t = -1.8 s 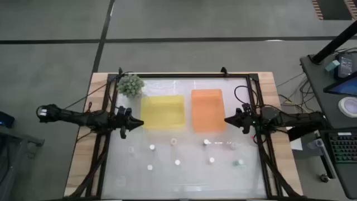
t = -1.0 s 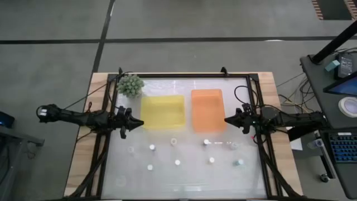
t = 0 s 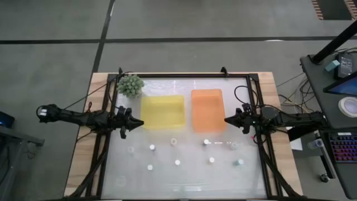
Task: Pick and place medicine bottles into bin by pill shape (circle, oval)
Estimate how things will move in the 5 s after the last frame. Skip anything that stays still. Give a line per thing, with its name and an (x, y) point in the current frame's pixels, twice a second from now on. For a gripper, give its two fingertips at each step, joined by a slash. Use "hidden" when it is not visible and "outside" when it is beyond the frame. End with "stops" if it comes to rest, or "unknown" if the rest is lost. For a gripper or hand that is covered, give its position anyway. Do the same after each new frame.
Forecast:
robot's left gripper: (144, 123)/(144, 124) (144, 124)/(144, 124) (144, 124)/(144, 124) (144, 124)/(144, 124) (144, 124)/(144, 124) (144, 124)/(144, 124) (144, 124)/(144, 124) (142, 117)/(142, 118) (140, 115)/(140, 116) (137, 110)/(137, 111) (128, 103)/(128, 104)
robot's right gripper: (223, 122)/(223, 121) (223, 122)/(223, 121) (223, 122)/(223, 121) (223, 122)/(223, 121) (223, 122)/(223, 121) (223, 122)/(223, 121) (223, 122)/(223, 121) (223, 122)/(223, 121) (223, 122)/(223, 121) (224, 112)/(224, 112) (228, 102)/(228, 101)

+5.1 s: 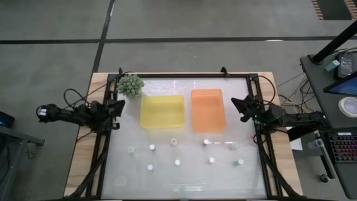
robot's left gripper: (127, 103)/(127, 103) (127, 102)/(128, 102) (128, 100)/(128, 101) (130, 99)/(130, 100) (131, 100)/(131, 101) (131, 100)/(132, 101) (135, 102)/(135, 103) stops
robot's right gripper: (228, 100)/(229, 100) (232, 99)/(232, 98) (226, 97)/(226, 97) (204, 103)/(204, 102) (185, 114)/(185, 113) (177, 127)/(177, 126) (175, 136)/(175, 134) (172, 138)/(174, 130) (173, 143)/(174, 132) (173, 147)/(174, 136) (173, 146)/(174, 137)

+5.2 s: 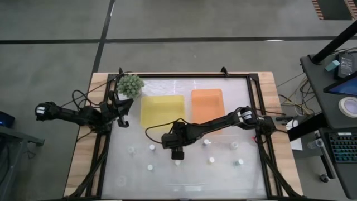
robot's right gripper: (173, 146)/(174, 138) (174, 144)/(174, 139) (175, 143)/(175, 138) (179, 134)/(180, 128) (193, 114)/(194, 109) (200, 98)/(203, 95) (200, 98)/(202, 95) (199, 99)/(202, 95) (198, 98)/(201, 93) (197, 115)/(198, 110) (205, 126)/(205, 123)

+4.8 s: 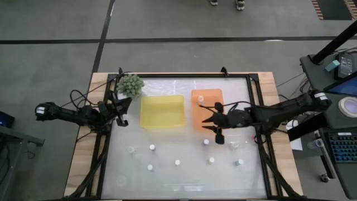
robot's left gripper: (133, 100)/(133, 100) (136, 106)/(136, 106) (143, 104)/(143, 105) (163, 111)/(163, 112) (175, 121)/(175, 122) (144, 157)/(144, 157) (132, 153)/(132, 154) (134, 143)/(134, 151) (132, 145)/(132, 153) (132, 148)/(132, 156) (132, 149)/(132, 154)
robot's right gripper: (202, 126)/(202, 122) (208, 126)/(208, 123) (214, 126)/(213, 124) (222, 123)/(221, 121) (229, 121)/(228, 119) stops

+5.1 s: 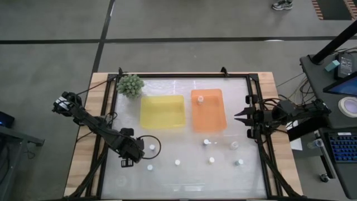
small clear medicine bottle: hidden hidden hidden (185, 121) (206, 116) (207, 111) (209, 107) (210, 103) stops
robot's left gripper: (132, 150)/(132, 154) (133, 150)/(133, 155) (149, 142)/(150, 146) (183, 119)/(184, 123) (204, 112)/(204, 116) (207, 108)/(208, 111) (206, 110)/(207, 111) (208, 115)/(208, 115) (207, 127)/(207, 127) (193, 133)/(193, 134) (173, 126)/(173, 126)
robot's right gripper: (228, 121)/(228, 119) (228, 121)/(228, 119) (228, 121)/(228, 119) (230, 119)/(229, 117) (231, 120)/(231, 118) (231, 118)/(231, 116) (231, 118)/(231, 116) (231, 118)/(231, 116) (230, 119)/(229, 117) (226, 120)/(226, 118) (214, 125)/(214, 123)

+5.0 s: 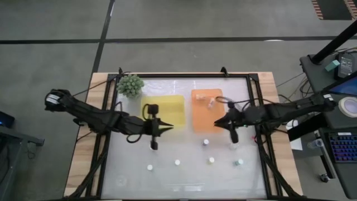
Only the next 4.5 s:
robot's left gripper: (173, 126)/(173, 126) (158, 114)/(158, 115) (155, 114)/(155, 115) (156, 115)/(156, 115) (155, 114)/(155, 115) (155, 114)/(155, 115) (155, 114)/(155, 115) (155, 114)/(155, 115) (155, 114)/(155, 114) (151, 112)/(152, 113)
robot's right gripper: (214, 125)/(214, 123) (212, 134)/(212, 132) (211, 141)/(212, 140) (213, 160)/(214, 159) (211, 161)/(216, 158) (209, 163)/(216, 158) (207, 164)/(214, 159) (209, 163)/(212, 161) (204, 158)/(207, 155) (187, 128)/(189, 126)

